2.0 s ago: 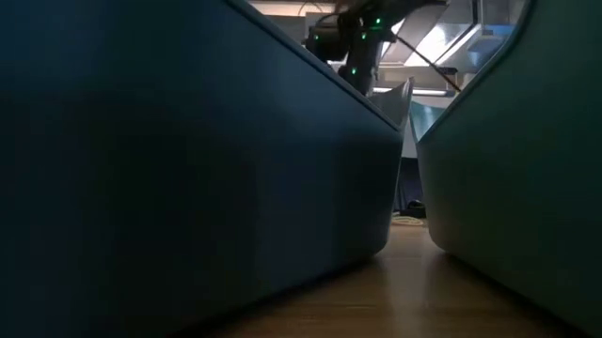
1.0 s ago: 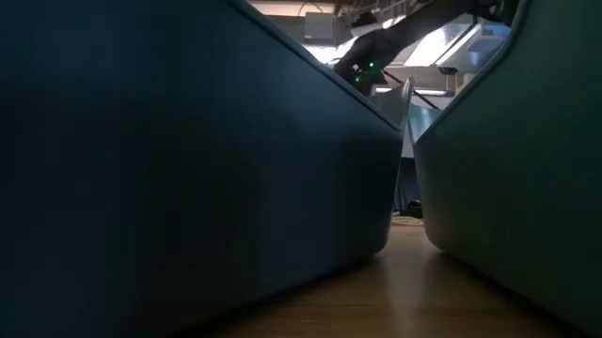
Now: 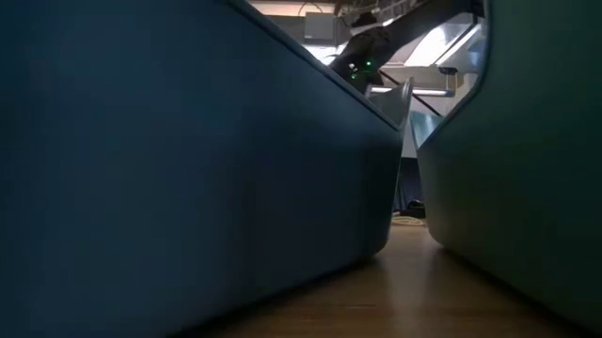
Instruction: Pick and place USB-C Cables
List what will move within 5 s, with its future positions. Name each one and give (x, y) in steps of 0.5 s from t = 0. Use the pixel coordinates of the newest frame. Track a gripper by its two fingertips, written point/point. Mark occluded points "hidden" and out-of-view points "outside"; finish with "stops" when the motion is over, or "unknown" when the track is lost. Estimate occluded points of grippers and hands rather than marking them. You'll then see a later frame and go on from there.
green plastic bin: (519, 165) (517, 158) (517, 158) (516, 154) (515, 149) stops
black robot gripper: (325, 192)/(350, 192) (331, 188)/(356, 188) (334, 192)/(357, 192) (343, 204)/(365, 204) (347, 208)/(368, 208) (351, 214)/(370, 214) (357, 221)/(373, 221) (360, 221)/(368, 221) (360, 208)/(366, 208) (359, 188)/(365, 188) outside

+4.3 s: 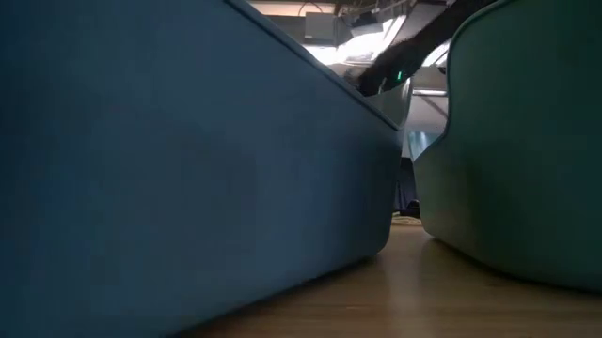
black robot gripper: (359, 188)/(365, 188) outside outside outside (306, 117)/(318, 117) (311, 123)/(330, 123) (273, 101)/(296, 101) outside outside outside outside

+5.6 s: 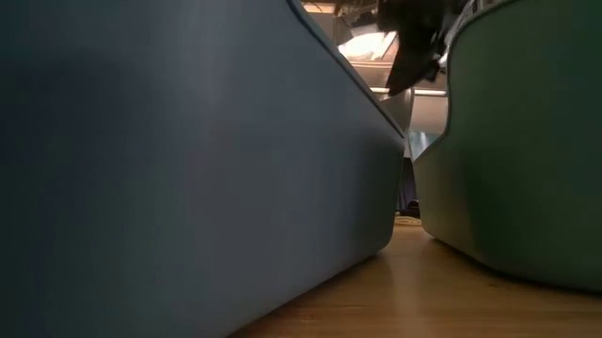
black robot gripper: (388, 96)/(399, 93) (362, 145)/(382, 145) (357, 185)/(378, 185) (357, 207)/(374, 207) outside outside outside outside outside outside outside

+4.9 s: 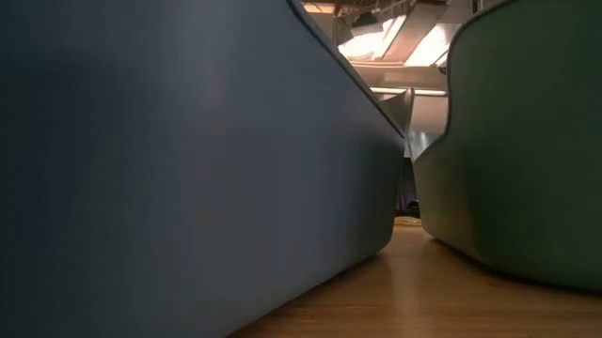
black robot gripper: outside outside outside outside outside outside (287, 80)/(306, 80) (308, 99)/(329, 99) (330, 118)/(353, 118) outside outside

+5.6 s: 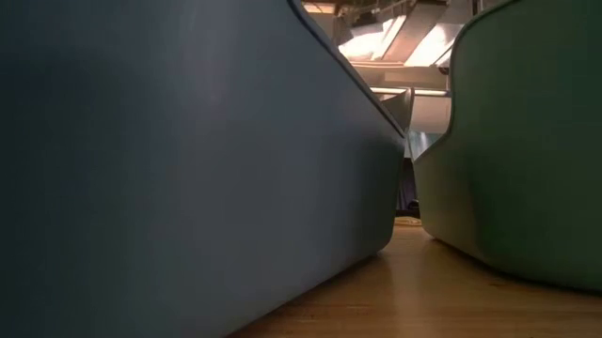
coiled pale yellow cable: (405, 221) (405, 221) (405, 221) (405, 221) (405, 221) (405, 221) (405, 221) (405, 221) (406, 203) hidden hidden
black robot gripper: outside outside outside outside (346, 141)/(372, 141) (353, 155)/(377, 155) (375, 206)/(396, 203) (386, 220)/(398, 217) (391, 200)/(399, 199) outside outside

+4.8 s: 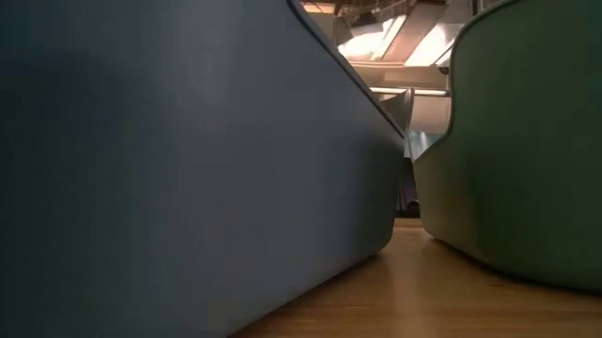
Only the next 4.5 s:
blue plastic bin: (190, 164) (190, 164) (190, 164) (190, 164) (190, 164) (190, 164) (190, 164) (190, 164) (203, 165) (220, 166)

